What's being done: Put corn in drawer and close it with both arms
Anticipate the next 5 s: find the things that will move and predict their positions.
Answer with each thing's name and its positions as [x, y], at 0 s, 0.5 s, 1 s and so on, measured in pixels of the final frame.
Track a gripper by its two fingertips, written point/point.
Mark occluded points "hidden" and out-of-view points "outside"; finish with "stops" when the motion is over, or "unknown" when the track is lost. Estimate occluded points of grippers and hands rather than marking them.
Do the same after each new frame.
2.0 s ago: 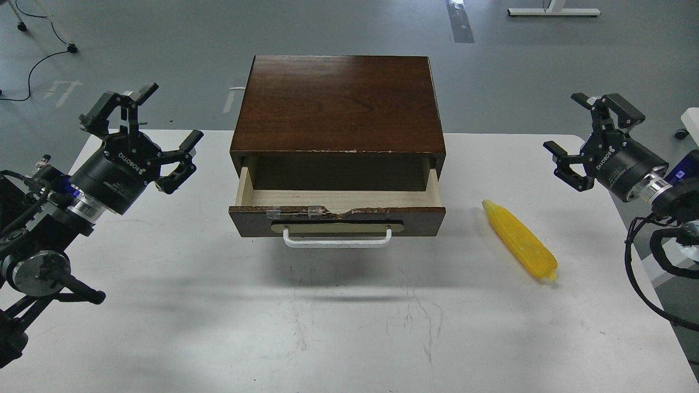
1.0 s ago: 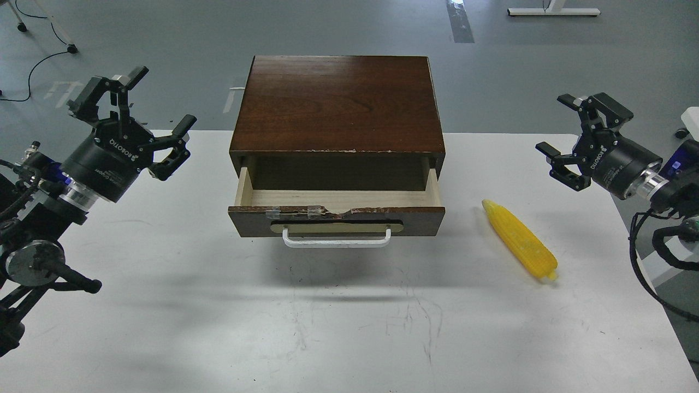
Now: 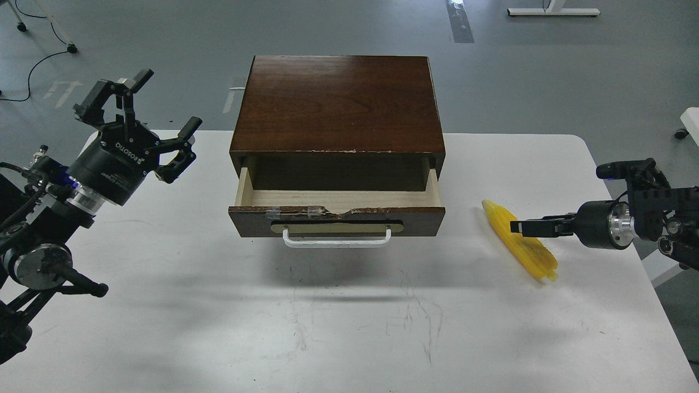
yellow corn cob: [521, 240] [521, 240] [510, 128] [365, 83] [335, 142] [331, 169] [346, 189] [349, 194] stops
robot's left gripper: [148, 76]/[197, 120] [148, 77]/[197, 121] [150, 78]/[199, 123] [153, 77]/[201, 121] [153, 76]/[202, 121] [154, 75]/[203, 120] [151, 73]/[202, 118] [152, 68]/[199, 115] [316, 123]/[322, 139] [402, 308]/[402, 308] [385, 306]/[385, 306]
robot's right gripper: [508, 221]/[540, 218] [513, 244]/[515, 244] [508, 154]/[508, 154] [373, 85]/[373, 85] [332, 175]/[333, 173] [335, 193]/[347, 152] [323, 132]/[349, 92] outside/[477, 36] [561, 108]/[545, 150] [561, 118]/[546, 159] [560, 124]/[546, 165]

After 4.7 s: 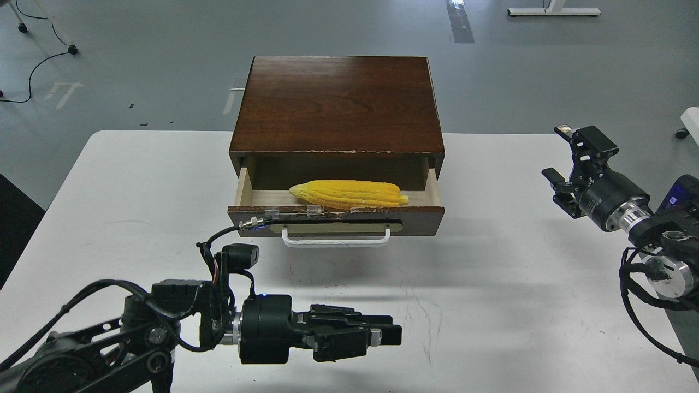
yellow corn cob: [349, 194] [349, 194] [349, 194] [349, 194] [349, 194] [349, 194] [349, 194] [349, 194] [349, 193] [347, 186] [346, 175]
wooden drawer with white handle: [336, 203] [336, 203] [336, 203] [336, 203] [336, 203] [336, 203] [336, 203] [336, 203] [336, 201] [334, 194] [335, 183]
robot's left gripper: [400, 340]/[400, 340] [374, 284]/[374, 284] [358, 273]/[358, 273] [349, 266]/[349, 266] [345, 254]/[345, 254] [341, 253]/[341, 253] [342, 253]/[342, 253] [345, 256]/[345, 256] [341, 251]/[341, 251] [338, 245]/[338, 245] [328, 224]/[328, 224]
robot's right gripper: [561, 121]/[546, 162] [560, 128]/[546, 168] [555, 134]/[541, 174] [555, 137]/[541, 178] [549, 143]/[535, 183] [547, 144]/[533, 184] [547, 145]/[534, 185] [547, 148]/[534, 188] [547, 149]/[534, 188] [547, 151]/[534, 191] [547, 156]/[534, 196]

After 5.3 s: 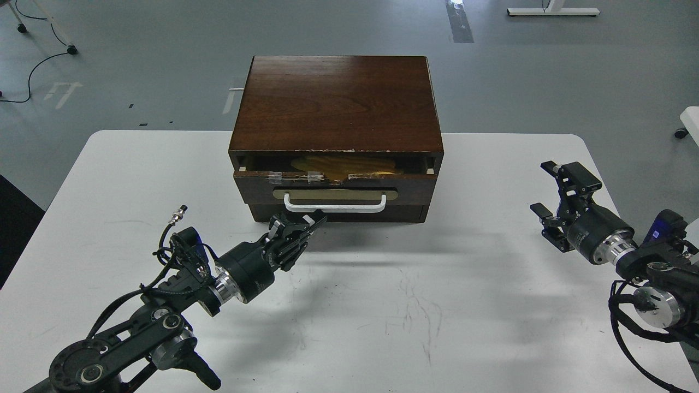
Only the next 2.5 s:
robot's left gripper: [324, 218]/[324, 218] [325, 203]/[325, 203] [328, 200]/[328, 200] [306, 188]/[320, 225] [187, 112]/[228, 154] [156, 135]/[196, 175]
robot's right gripper: [547, 158]/[534, 198] [547, 160]/[535, 199] [547, 161]/[534, 200] [550, 156]/[536, 195] [546, 154]/[532, 193] [541, 133]/[519, 172]

